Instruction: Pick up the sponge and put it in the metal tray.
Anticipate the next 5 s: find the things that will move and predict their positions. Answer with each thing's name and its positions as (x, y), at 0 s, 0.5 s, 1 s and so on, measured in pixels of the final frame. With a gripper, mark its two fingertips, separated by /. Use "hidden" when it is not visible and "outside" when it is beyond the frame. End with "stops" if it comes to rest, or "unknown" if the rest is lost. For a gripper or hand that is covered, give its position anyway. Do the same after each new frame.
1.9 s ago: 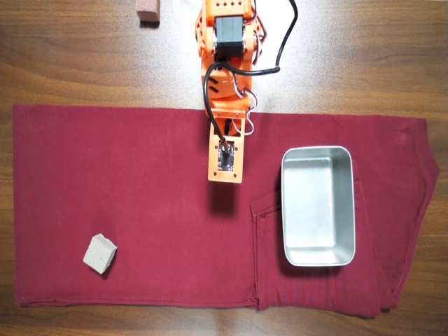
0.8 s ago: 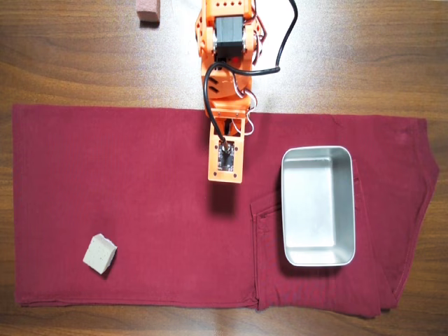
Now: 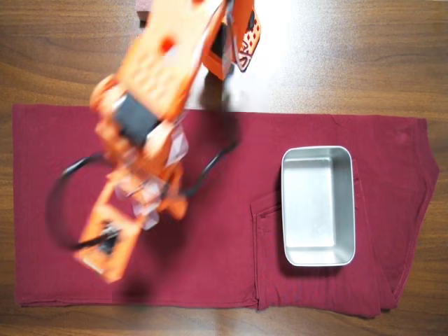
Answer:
beige sponge: hidden hidden hidden hidden hidden (323, 223) (328, 221) hidden hidden (295, 188) (295, 188)
orange robot gripper: (124, 207)/(180, 217) (76, 251)/(117, 281) (81, 250)/(113, 273) (87, 249)/(109, 265) (188, 239)/(212, 244) (289, 229)/(315, 224) (315, 225)/(342, 217) (310, 228)/(375, 220) (266, 224)/(310, 219) (214, 218)/(220, 217) (215, 204)/(221, 204)

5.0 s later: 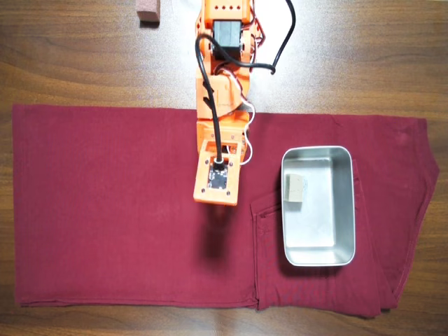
orange robot gripper: (215, 204)/(221, 204) (217, 170)/(223, 171) stops

